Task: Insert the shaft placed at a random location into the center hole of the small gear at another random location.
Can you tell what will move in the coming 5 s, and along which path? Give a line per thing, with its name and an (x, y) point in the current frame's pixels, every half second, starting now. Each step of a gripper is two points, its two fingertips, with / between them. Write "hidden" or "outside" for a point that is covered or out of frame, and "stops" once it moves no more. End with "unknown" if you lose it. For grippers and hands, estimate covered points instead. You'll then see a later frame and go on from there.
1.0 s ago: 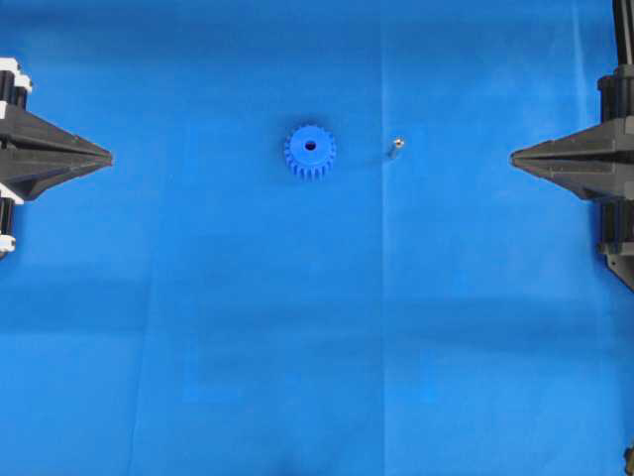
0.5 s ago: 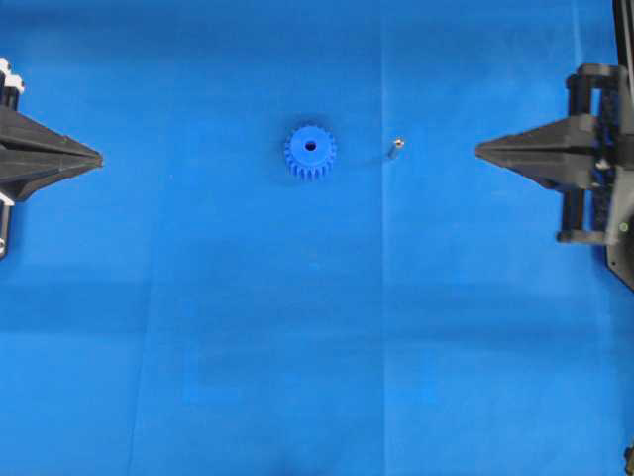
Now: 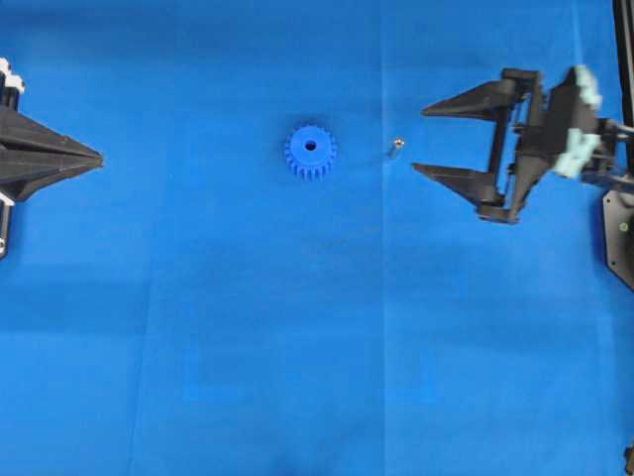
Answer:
small metal shaft: (396, 148) (396, 148) (397, 146) (399, 140) (401, 133) (391, 128) (341, 125) (311, 127) (310, 137) (310, 142) (311, 145)
robot's right gripper: (406, 156)/(417, 103) (381, 154)/(396, 111) (379, 148)/(392, 115) (384, 135)/(386, 130) (387, 122)/(388, 117) (386, 118)/(388, 112) (324, 112)/(325, 107) (293, 114)/(294, 109) (291, 125)/(293, 120) (292, 130)/(294, 125) (293, 135)/(294, 130)

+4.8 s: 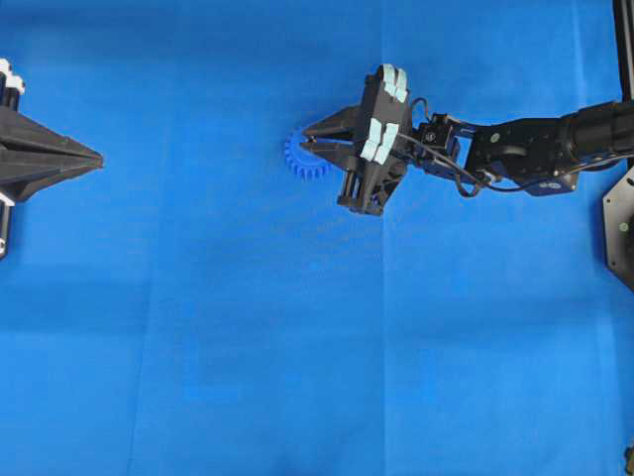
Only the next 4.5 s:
robot's right gripper: (292, 133)/(294, 128) (293, 137)/(294, 132) (292, 139)/(295, 129) (286, 156)/(301, 113) (284, 142)/(299, 95) (288, 134)/(303, 85) (314, 140)/(328, 91) (358, 146)/(371, 95) (366, 146)/(379, 95) (366, 146)/(379, 95)

